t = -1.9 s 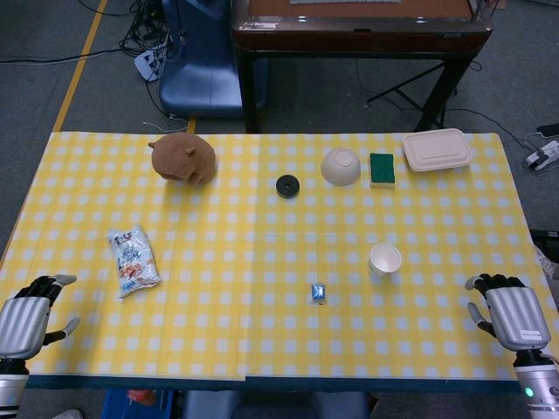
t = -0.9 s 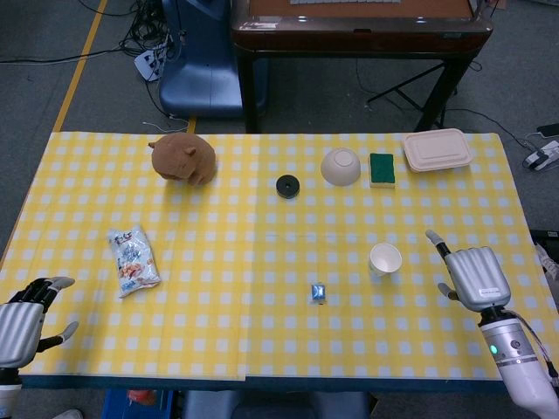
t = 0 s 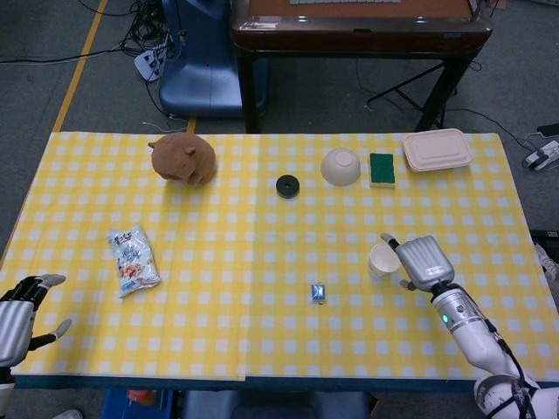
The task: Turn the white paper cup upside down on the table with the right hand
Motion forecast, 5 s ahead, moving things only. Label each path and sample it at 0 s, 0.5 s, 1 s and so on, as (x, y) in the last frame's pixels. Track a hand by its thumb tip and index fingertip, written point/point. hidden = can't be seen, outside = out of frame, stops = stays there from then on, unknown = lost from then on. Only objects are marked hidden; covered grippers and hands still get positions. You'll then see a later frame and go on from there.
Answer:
white paper cup: (384, 260) (384, 260) (384, 260) (384, 261) (383, 260) (381, 259) (373, 267) (363, 272) (365, 267) stops
right robot hand: (401, 282)/(382, 236) (392, 278)/(374, 238) (389, 276)/(372, 240) (387, 275)/(373, 244) (385, 274)/(376, 245) (384, 272)/(384, 244) (382, 277)/(382, 252) (375, 281)/(369, 247) (381, 279)/(374, 229) (391, 279)/(373, 232) (379, 287)/(357, 247)

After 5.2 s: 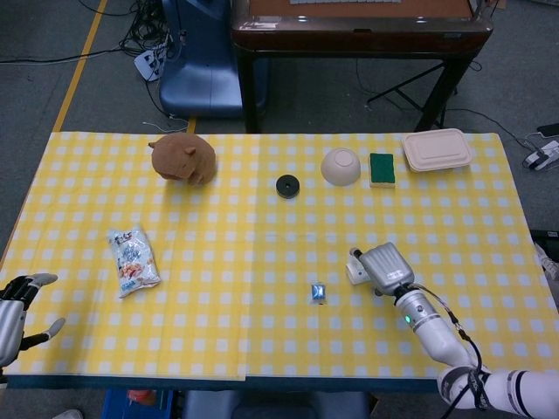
white paper cup: (366, 268) (365, 268) (365, 267) (358, 268) (337, 275) (328, 285) (323, 292) (317, 290) (312, 292) (317, 292) (319, 291)
right robot hand: (374, 290)/(351, 253) (366, 285)/(346, 255) (362, 283)/(347, 259) (355, 281)/(346, 258) (340, 288)/(329, 260) (330, 296)/(324, 268) (326, 301)/(321, 273) (319, 299)/(313, 272) (314, 300)/(307, 275) (319, 302)/(302, 257) (342, 306)/(323, 258)

